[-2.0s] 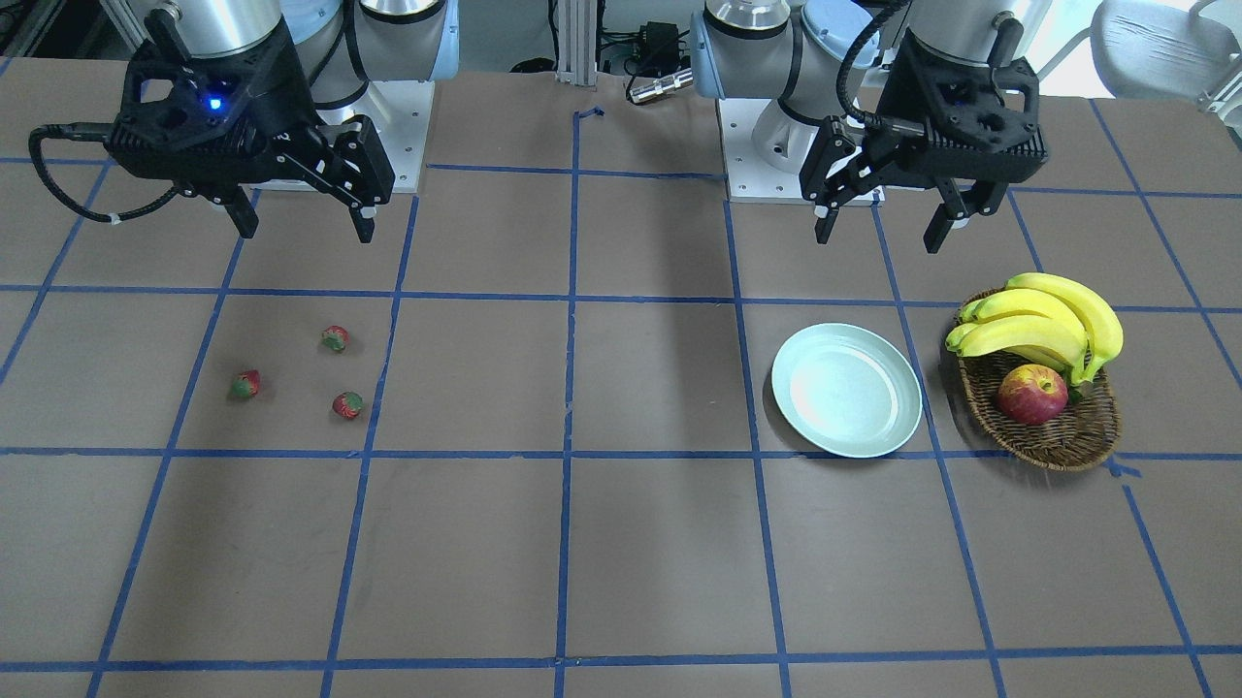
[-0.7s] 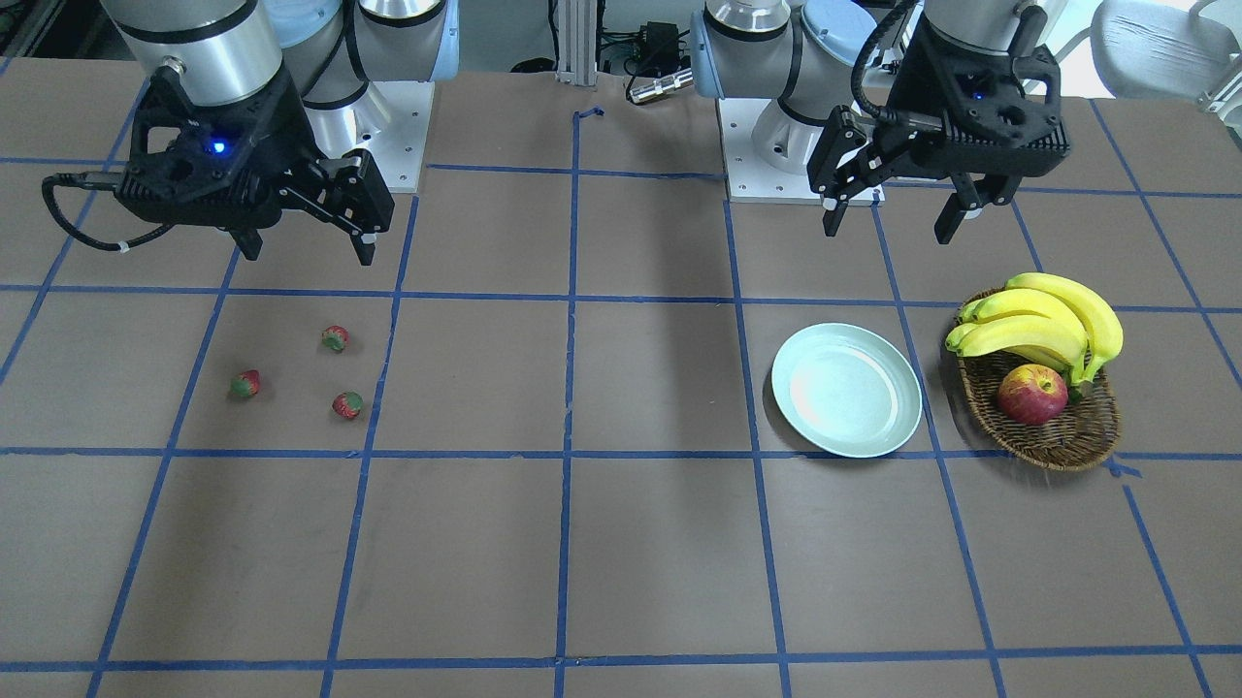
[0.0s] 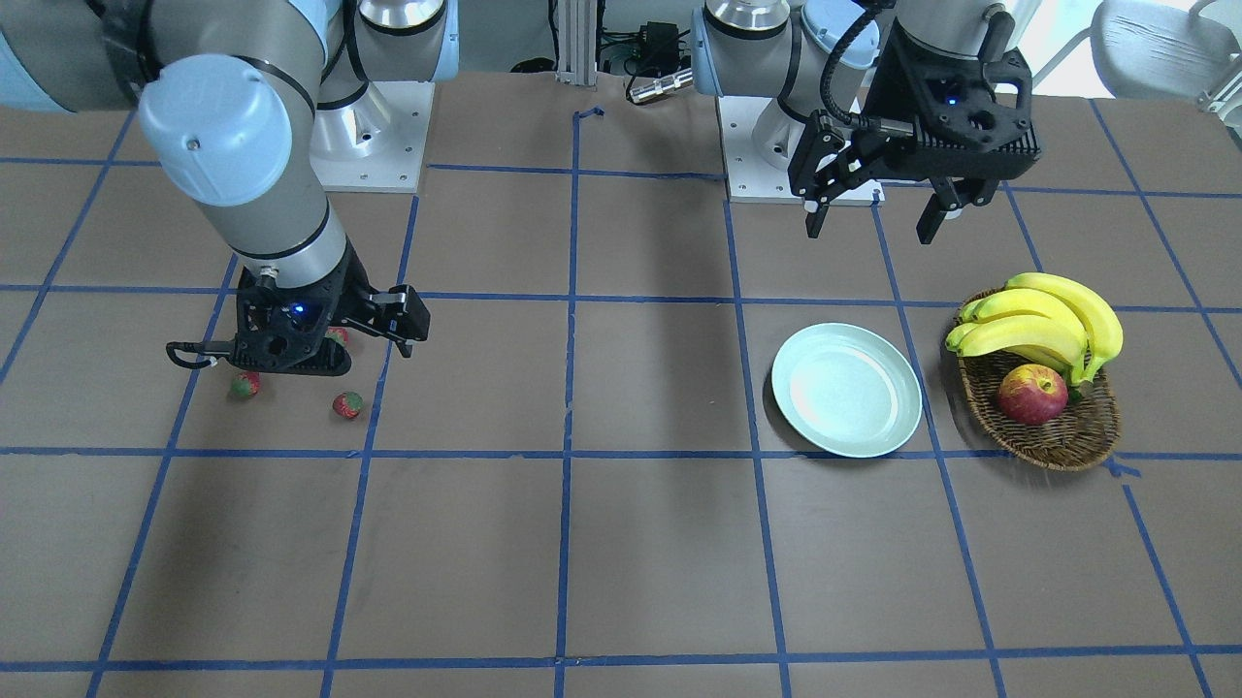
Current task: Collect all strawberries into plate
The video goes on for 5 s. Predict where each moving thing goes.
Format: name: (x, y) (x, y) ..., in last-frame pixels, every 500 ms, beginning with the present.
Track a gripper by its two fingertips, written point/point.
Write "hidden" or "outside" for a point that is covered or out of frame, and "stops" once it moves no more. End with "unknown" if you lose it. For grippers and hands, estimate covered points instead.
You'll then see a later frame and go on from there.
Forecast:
red strawberry: (347, 405) (347, 405) (349, 405) (380, 406) (412, 407) (457, 410) (548, 421) (592, 422) (595, 415) stops
robot's left gripper: (918, 238)/(816, 234) (916, 237)/(814, 233) (914, 236)/(813, 232) (913, 236)/(812, 232) (914, 236)/(813, 232) (916, 235)/(815, 230) (919, 234)/(817, 230) (920, 234)/(818, 230) (907, 237)/(807, 231) (854, 269)/(763, 266) (733, 348)/(652, 353)
robot's right gripper: (405, 351)/(320, 347) (407, 402)/(333, 403) (380, 409)/(312, 413) (376, 405)/(329, 408) (375, 416)/(346, 416) (475, 408)/(448, 404) (577, 423)/(551, 416) (618, 431)/(582, 420) (612, 419)/(547, 404) (490, 406)/(419, 399) (379, 378)/(307, 380)

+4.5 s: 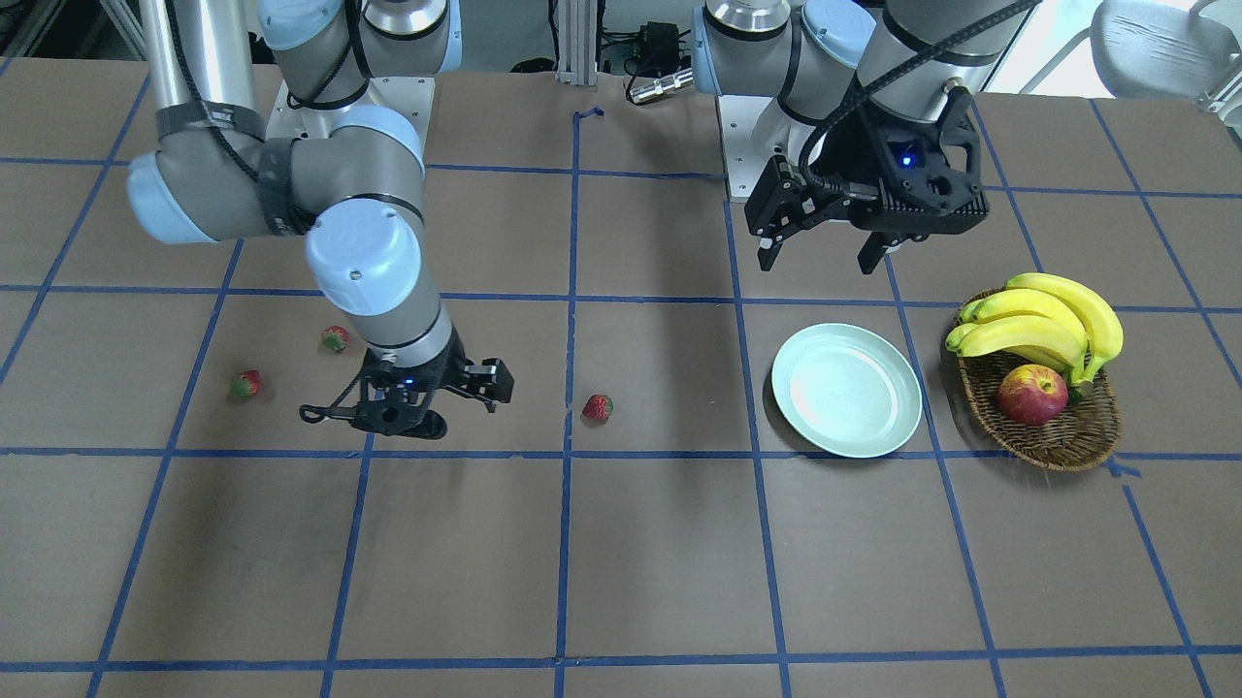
red strawberry: (336, 339) hidden hidden hidden hidden hidden hidden (487, 359) (561, 383) hidden hidden
robot's left gripper: (856, 268)/(764, 265) (734, 347)/(654, 352) (677, 397)/(607, 402) (646, 419)/(583, 425) (628, 420)/(566, 425) (618, 418)/(571, 422) (610, 420)/(582, 422) (695, 434)/(664, 433) (823, 436)/(792, 434) (869, 414)/(841, 410) (865, 412)/(835, 408)
robot's right gripper: (493, 406)/(422, 399) (380, 379)/(308, 380) (373, 359)/(307, 362) (370, 350)/(313, 353) (357, 346)/(333, 347) (359, 350)/(336, 352) (417, 360)/(395, 359) (504, 369)/(484, 365) (602, 401)/(581, 395) (630, 408)/(602, 399) (597, 418)/(530, 405)

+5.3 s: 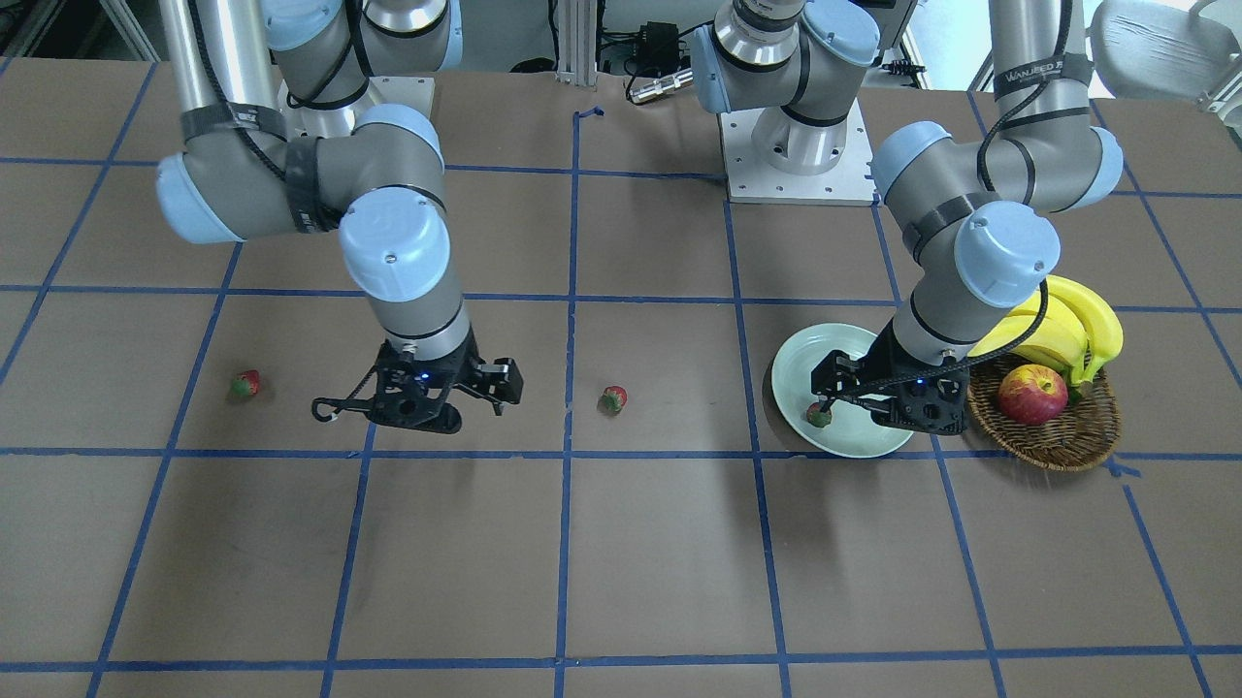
red strawberry: (246, 384) (246, 384) (246, 384) (246, 384) (246, 384) (270, 382) (313, 379) (429, 370) hidden hidden hidden
robot's left gripper: (890, 419)/(824, 410) (780, 401)/(711, 406) (669, 386)/(601, 381) (648, 399)/(584, 391) (632, 403)/(588, 397) (619, 403)/(598, 400) (625, 414)/(603, 410) (734, 423)/(709, 420) (863, 422)/(839, 419) (873, 404)/(842, 401) (890, 407)/(819, 402)
robot's right gripper: (504, 411)/(432, 402) (352, 391)/(276, 397) (274, 383)/(202, 390) (294, 384)/(226, 390) (281, 388)/(243, 392) (268, 386)/(244, 388) (333, 384)/(309, 384) (484, 379)/(463, 376) (607, 401)/(586, 395) (643, 394)/(610, 385) (594, 386)/(524, 376)

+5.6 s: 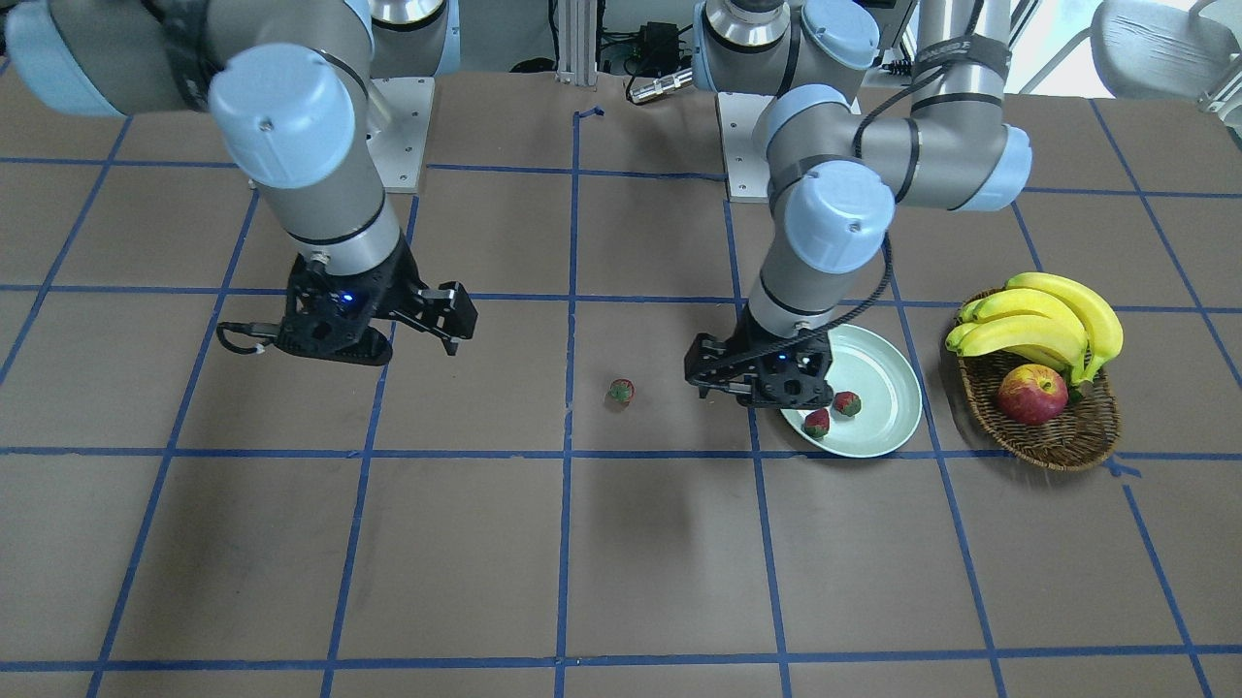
red strawberry: (621, 392) hidden hidden hidden hidden hidden hidden hidden (885, 380) stops
robot's left gripper: (714, 389)/(643, 386) (650, 384)/(587, 383) (643, 395)/(590, 394) (628, 398)/(605, 398) (688, 421)/(664, 420) (826, 419)/(800, 419) (889, 406)/(865, 404) (885, 401)/(861, 398) (922, 397)/(862, 392) (922, 348)/(841, 344) (870, 262)/(775, 252)
robot's right gripper: (407, 312)/(315, 306) (371, 238)/(263, 236) (365, 226)/(254, 227) (360, 227)/(249, 226) (362, 226)/(250, 227) (359, 223)/(247, 224) (360, 221)/(248, 222) (360, 221)/(248, 222) (360, 221)/(249, 223) (357, 226)/(246, 228) (336, 260)/(228, 258)

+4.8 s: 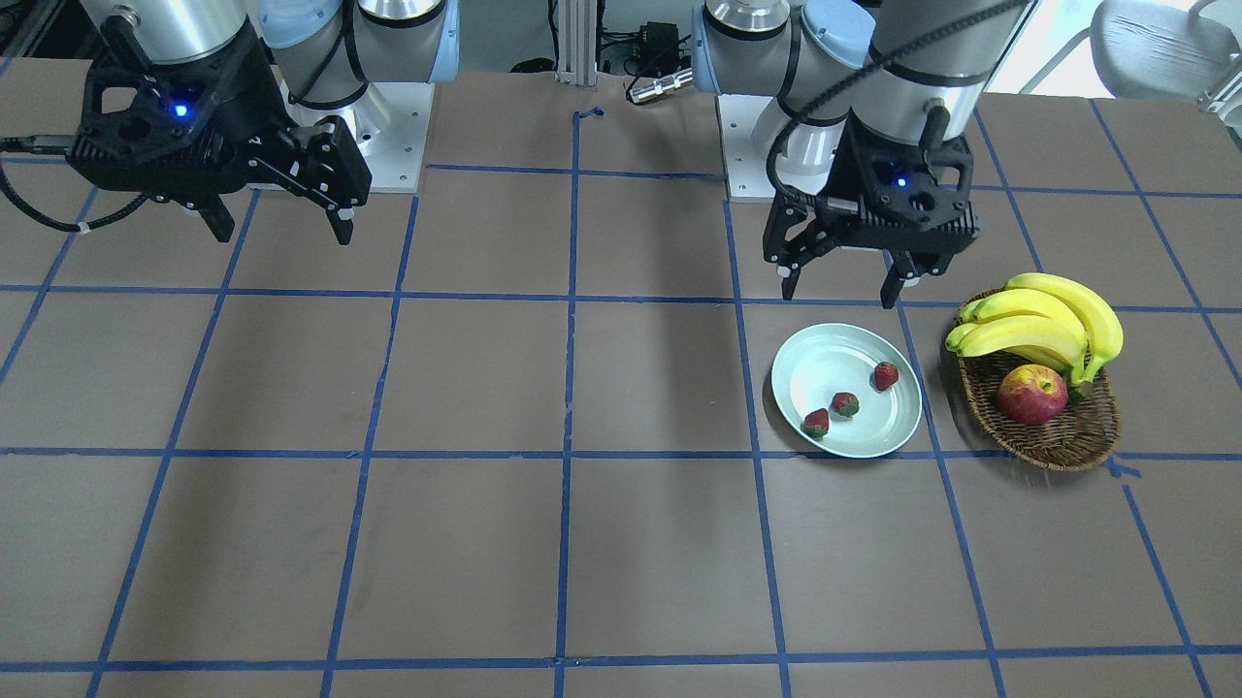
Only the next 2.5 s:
robot's left gripper: (885, 305)/(795, 298) (895, 241)/(797, 233) (947, 237)/(848, 232) (945, 231)/(843, 227) stops

